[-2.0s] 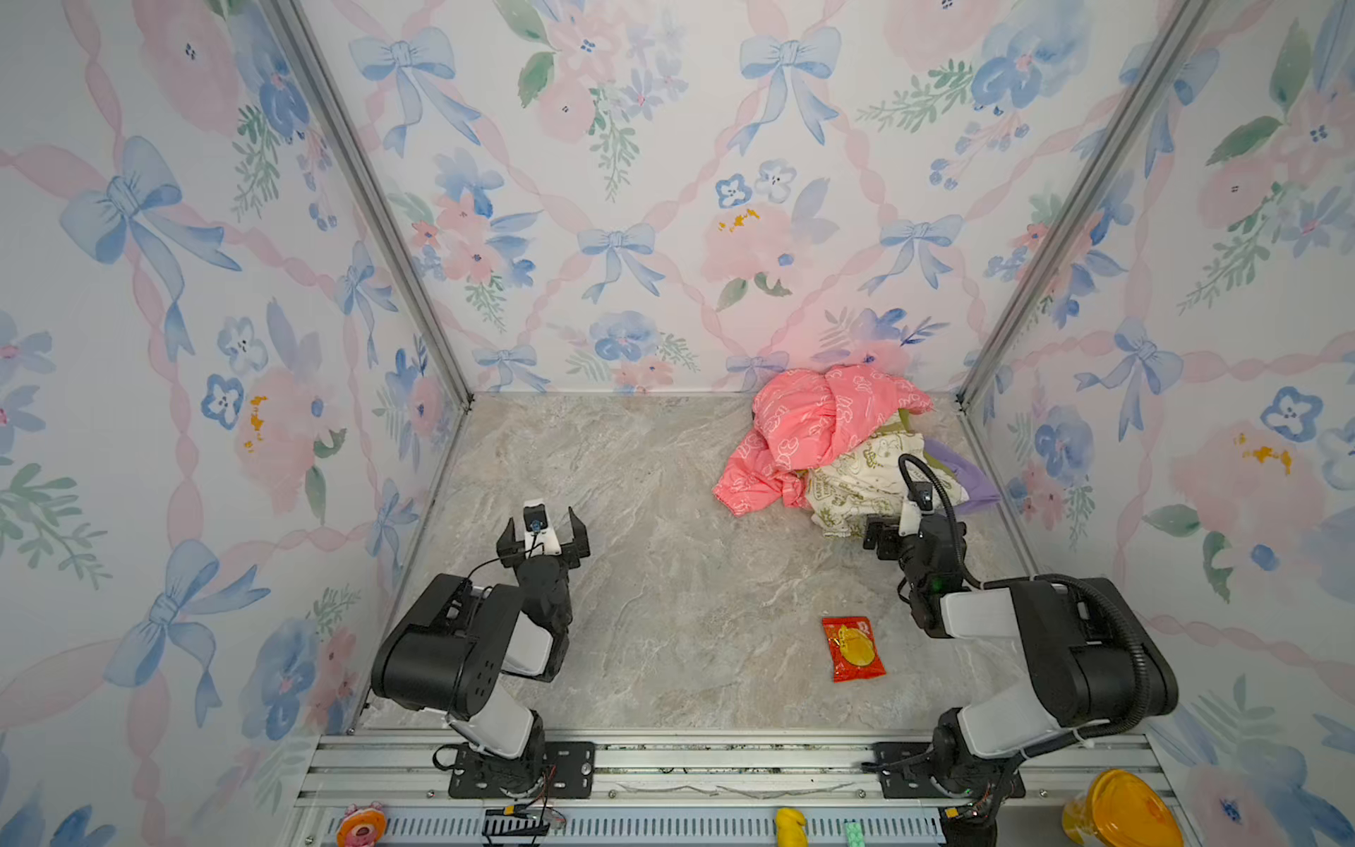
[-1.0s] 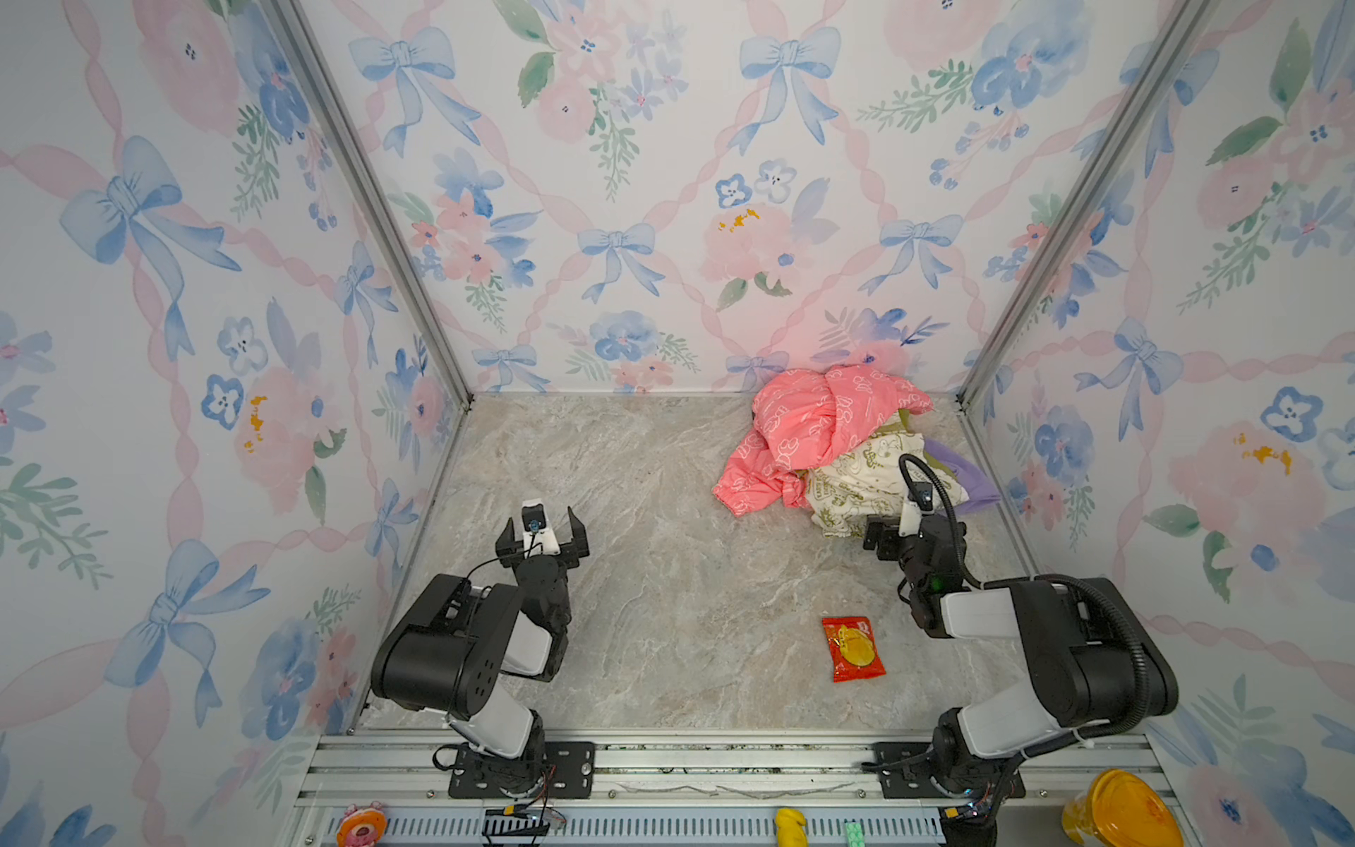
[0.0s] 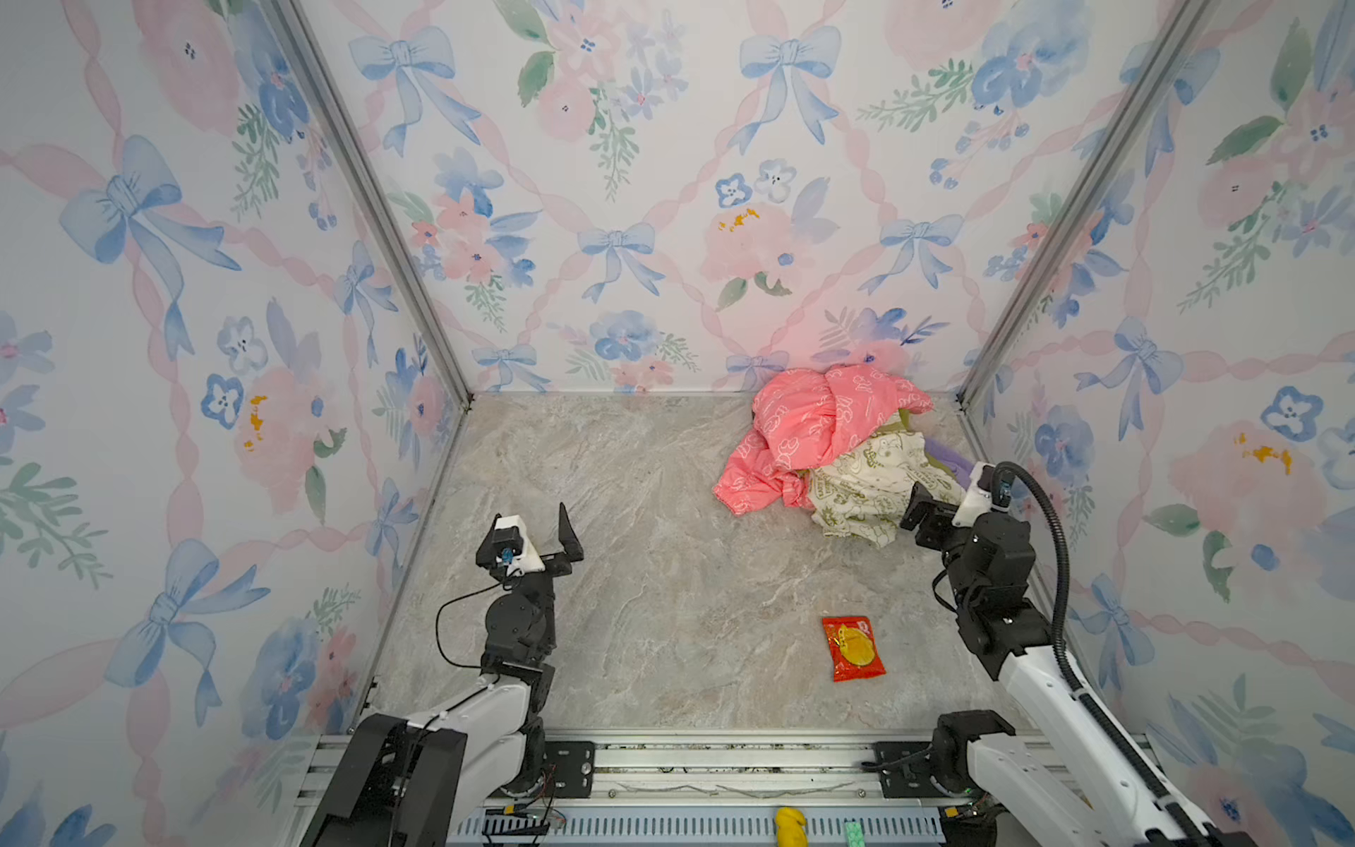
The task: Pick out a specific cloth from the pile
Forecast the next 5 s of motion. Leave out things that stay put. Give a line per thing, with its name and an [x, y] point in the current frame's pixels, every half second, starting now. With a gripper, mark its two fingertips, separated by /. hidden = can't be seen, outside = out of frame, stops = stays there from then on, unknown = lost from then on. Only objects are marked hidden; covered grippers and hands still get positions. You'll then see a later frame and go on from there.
robot's left gripper: [502, 516]/[563, 506] [577, 433]/[639, 448] [642, 437]/[695, 471] [650, 442]/[701, 482] [658, 448]/[706, 492] stops
robot's right gripper: [917, 485]/[976, 501] [958, 475]/[1007, 508] [980, 472]/[1007, 512] [984, 459]/[1000, 495] [979, 470]/[992, 503] [977, 481]/[988, 511] [976, 491]/[984, 516] [976, 496]/[978, 503] [975, 463]/[976, 465] [968, 405]/[969, 407] [994, 371]/[996, 372]

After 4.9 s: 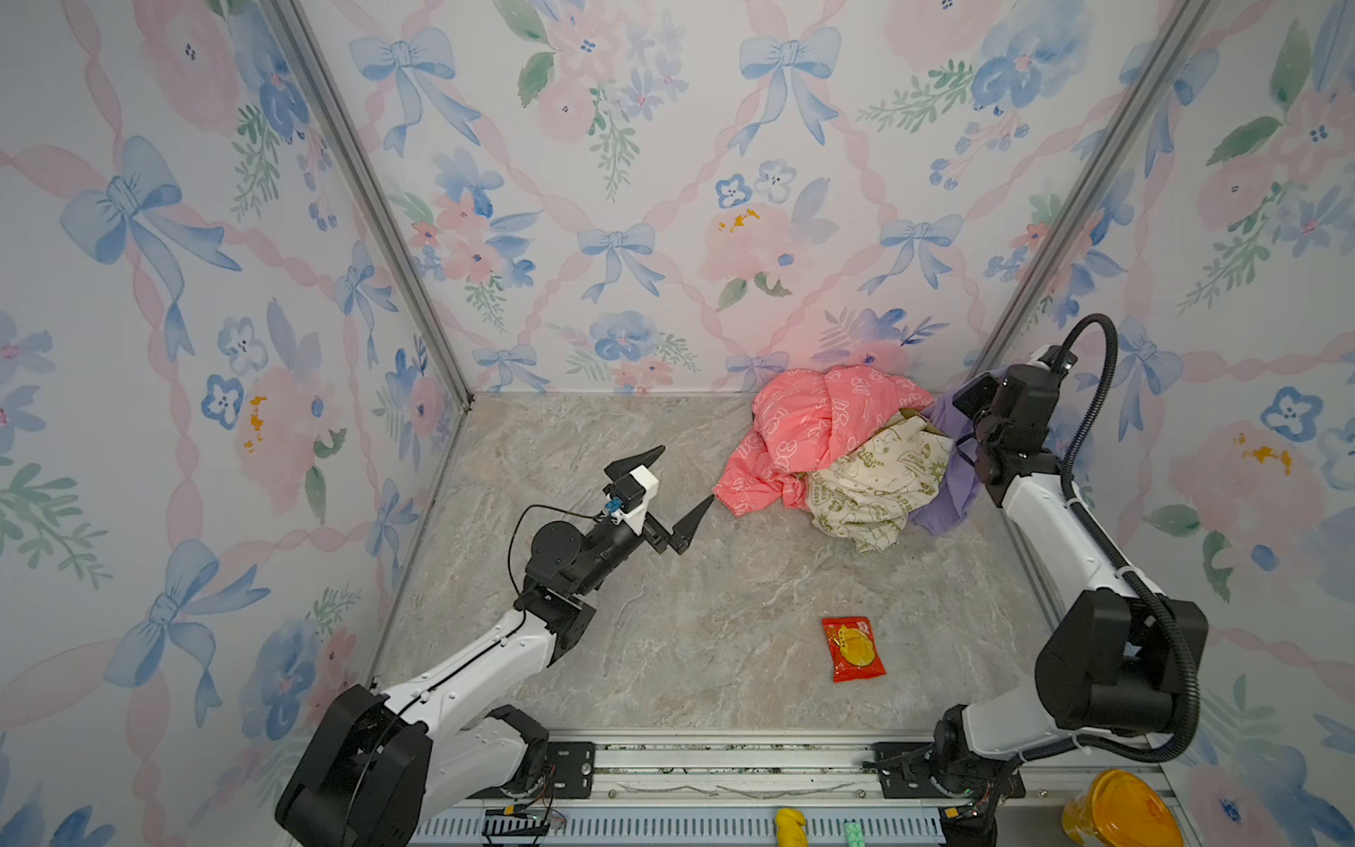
purple cloth: [948, 462] [985, 430] [936, 411] [859, 428] [818, 479] [811, 480] [823, 476] stops
robot's left gripper: [664, 449]/[711, 496] [663, 450]/[711, 497] [663, 450]/[710, 498] [663, 450]/[710, 498] [663, 450]/[710, 497] [696, 456]/[739, 505] [761, 468]/[792, 513] [793, 481]/[819, 520] [802, 482]/[827, 512] [812, 492]/[826, 506] [815, 495]/[816, 496]
robot's right gripper: [988, 379]/[990, 380] [1011, 343]/[1013, 344] [960, 313]/[962, 315] [836, 339]/[839, 339] [774, 426]/[818, 412] [829, 450]/[889, 440] [843, 489]/[901, 479] [856, 515]/[913, 507] stops

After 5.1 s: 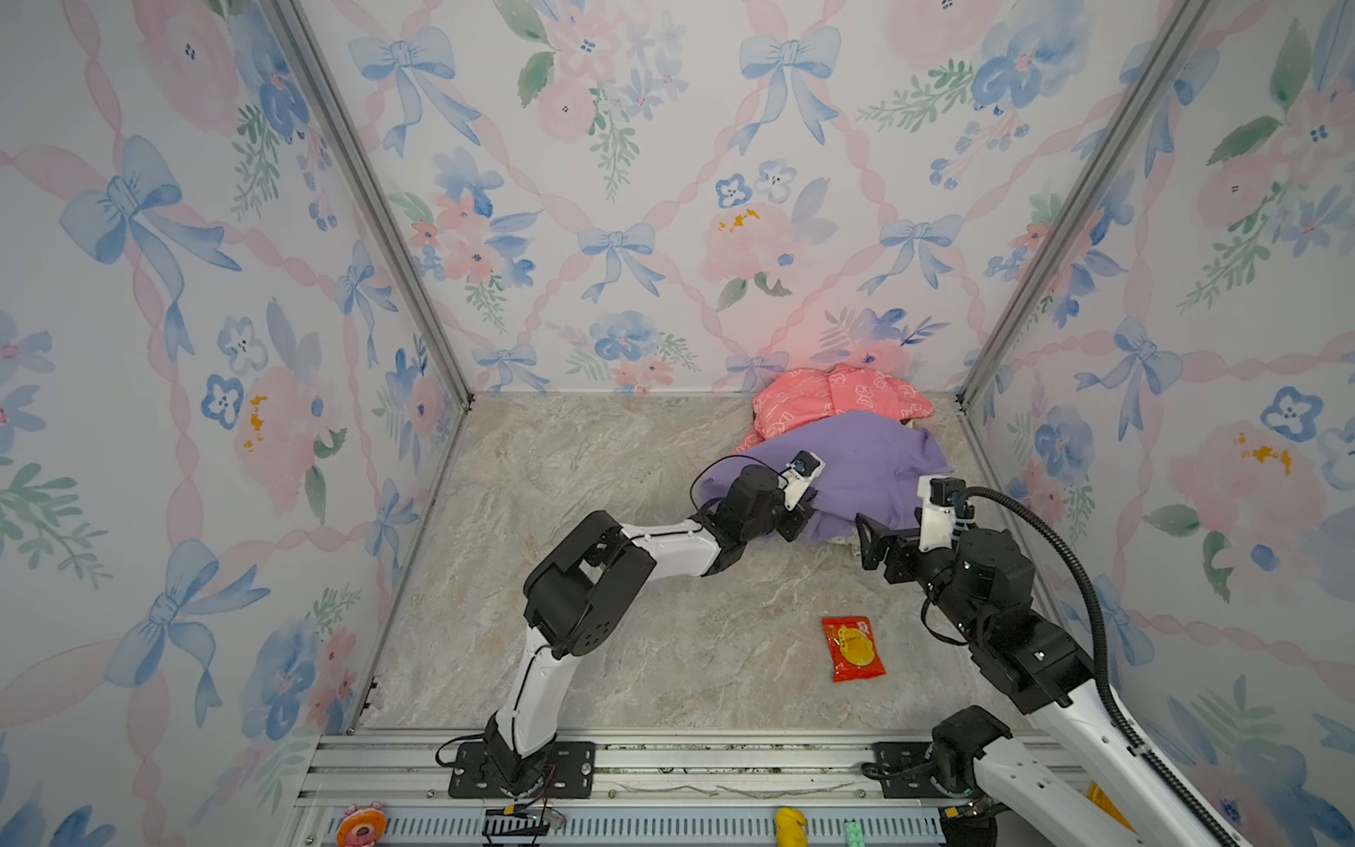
purple cloth: [832, 474] [820, 490] [746, 502] [636, 502] [557, 447] [585, 415] [578, 473] stops
robot's left gripper: [814, 491]/[815, 492] [781, 459]/[782, 460] [690, 433]/[692, 434] [577, 424]/[580, 424] [539, 341]/[541, 341] [547, 422]/[549, 422] [544, 512]/[565, 503] [549, 435]/[605, 419] [562, 483]/[607, 464] [571, 518]/[612, 495] [516, 493]/[568, 470]
robot's right gripper: [859, 516]/[915, 511] [863, 514]/[921, 511] [848, 520]/[902, 512] [821, 526]/[873, 514] [805, 526]/[855, 512] [804, 527]/[853, 513] [810, 553]/[857, 538] [812, 562]/[858, 542] [808, 563]/[853, 541] [814, 570]/[860, 548] [853, 528]/[904, 527]

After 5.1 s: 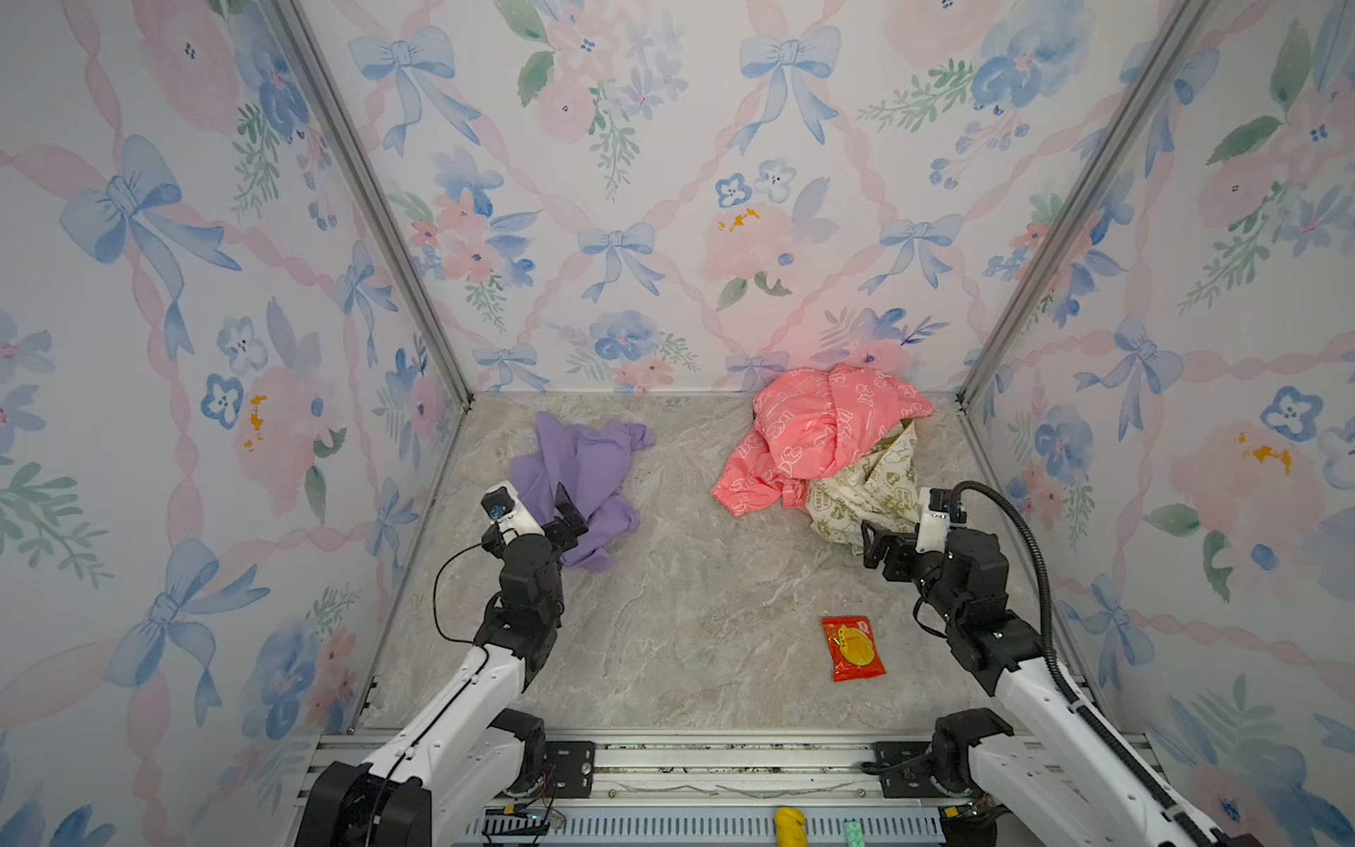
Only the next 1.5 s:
robot's left gripper: [506, 509]/[560, 486] [498, 535]/[554, 516] [512, 527]/[568, 516] [515, 522]/[570, 511]

